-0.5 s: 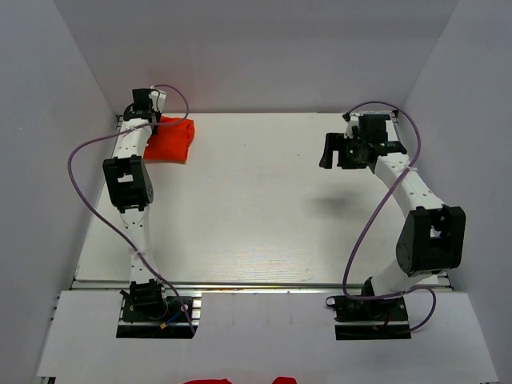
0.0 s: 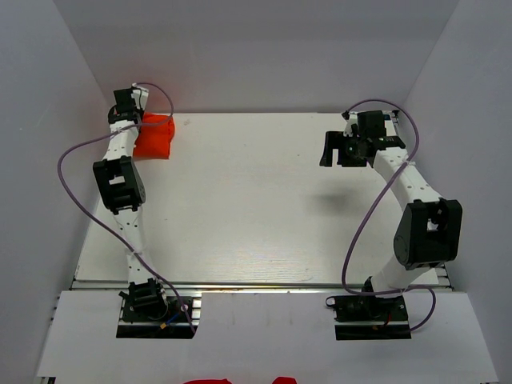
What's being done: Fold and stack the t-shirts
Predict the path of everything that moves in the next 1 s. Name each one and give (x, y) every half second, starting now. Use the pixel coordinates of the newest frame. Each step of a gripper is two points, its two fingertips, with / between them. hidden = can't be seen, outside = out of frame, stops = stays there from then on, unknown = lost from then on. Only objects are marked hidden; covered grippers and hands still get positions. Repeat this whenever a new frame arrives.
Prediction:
robot's left gripper: (126, 125)/(133, 126) (124, 121)/(149, 123) (216, 158)/(241, 160)

